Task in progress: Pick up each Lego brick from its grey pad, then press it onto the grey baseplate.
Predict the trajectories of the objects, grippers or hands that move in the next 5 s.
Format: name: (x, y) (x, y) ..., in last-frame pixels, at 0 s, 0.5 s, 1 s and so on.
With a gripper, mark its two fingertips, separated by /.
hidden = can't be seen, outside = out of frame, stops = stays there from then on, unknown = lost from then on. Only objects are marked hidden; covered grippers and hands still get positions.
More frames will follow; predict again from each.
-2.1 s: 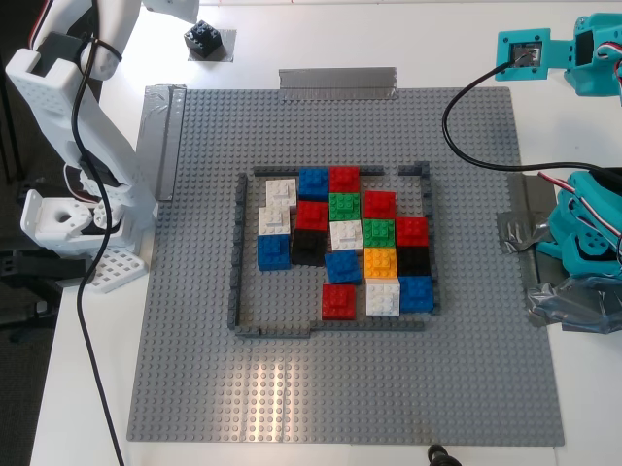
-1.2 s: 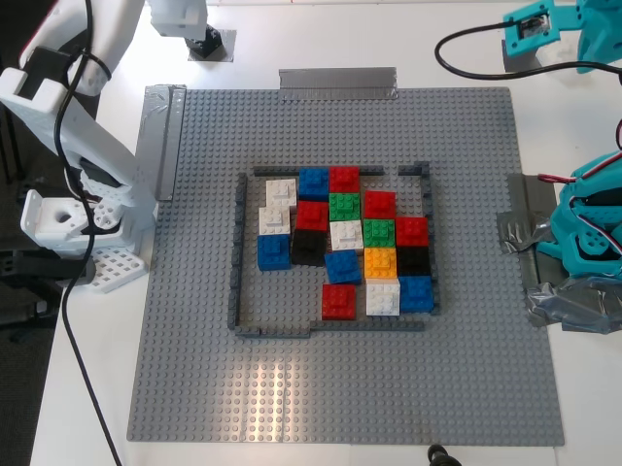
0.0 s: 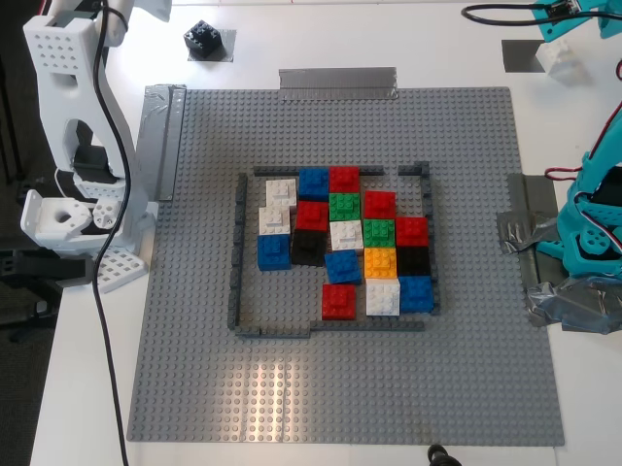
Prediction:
black Lego brick: (203, 39) (203, 39) (203, 39) (204, 38) (204, 37) (207, 28) (196, 11) (188, 26) (211, 102) (236, 181) (256, 238)
white Lego brick: (557, 58) (557, 58) (557, 58) (557, 58) (557, 58) (557, 58) (557, 58) (560, 60) (520, 75) (467, 91) (437, 142)
robot's left gripper: (597, 38)/(597, 38) (587, 37)/(577, 17) (564, 53)/(551, 35) (559, 58)/(546, 41) (558, 60)/(547, 45) (558, 55)/(547, 40) (557, 59)/(547, 45) (564, 60)/(559, 54) (521, 53)/(515, 47) (476, 127)/(467, 125) (445, 137)/(436, 136)
robot's right gripper: (168, 21)/(169, 21) (192, 33)/(202, 17) (197, 39)/(209, 21) (195, 40)/(206, 23) (196, 37)/(200, 30) (201, 32)/(204, 25) (191, 3)/outside (180, 26)/(185, 16) (204, 102)/(212, 95) (224, 172)/(235, 170) (244, 229)/(256, 229)

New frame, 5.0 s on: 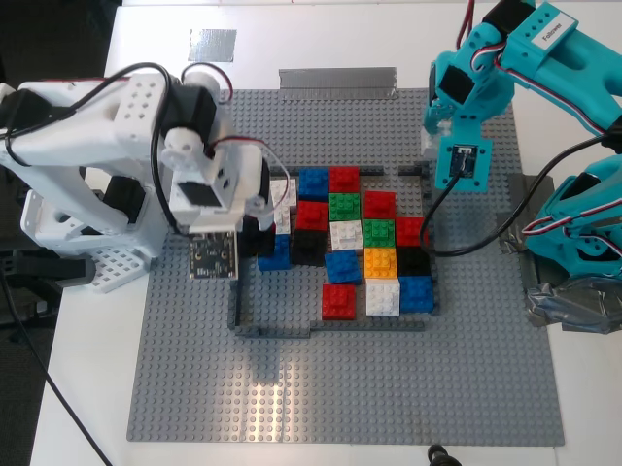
black Lego brick: (256, 238) (285, 292) (300, 289) (306, 281) stops
white Lego brick: (437, 142) (415, 158) (400, 163) (389, 166) (382, 170) (381, 172) (380, 173) (379, 177) (378, 182) stops
robot's left gripper: (445, 137)/(436, 136) (423, 152)/(414, 151) (405, 158)/(396, 157) (393, 165)/(384, 163) (386, 164)/(377, 163) (388, 167)/(379, 165) (384, 165)/(376, 164) (386, 173)/(378, 172) (383, 181)/(374, 180) stops
robot's right gripper: (244, 229)/(256, 229) (273, 281)/(284, 282) (291, 281)/(302, 283) (293, 267)/(304, 268) (298, 267)/(308, 268) (299, 265)/(318, 267) (292, 256)/(315, 258) (265, 187)/(265, 187) (225, 103)/(226, 103) (199, 70)/(200, 70) (215, 35)/(215, 35)

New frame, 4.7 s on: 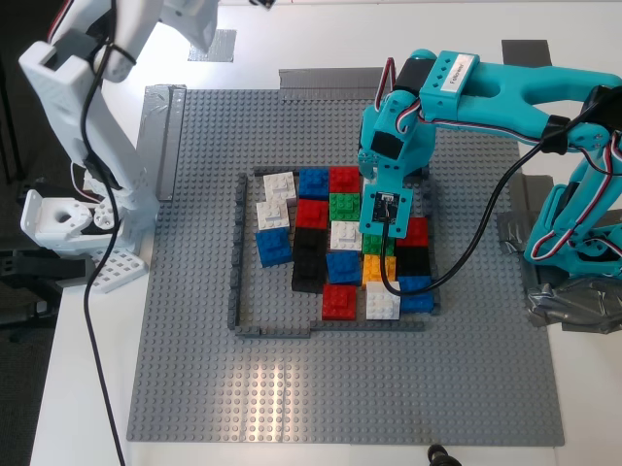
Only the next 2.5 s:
robot's left gripper: (379, 182)/(371, 181) (379, 183)/(368, 181) (379, 177)/(363, 174) (430, 81)/(430, 81) (525, 32)/(525, 32) (551, 36)/(551, 36)
robot's right gripper: (206, 52)/(206, 52) (218, 31)/(218, 30) (208, 35)/(208, 35) (191, 40)/(191, 39) (192, 41)/(193, 41) (195, 46)/(195, 46)

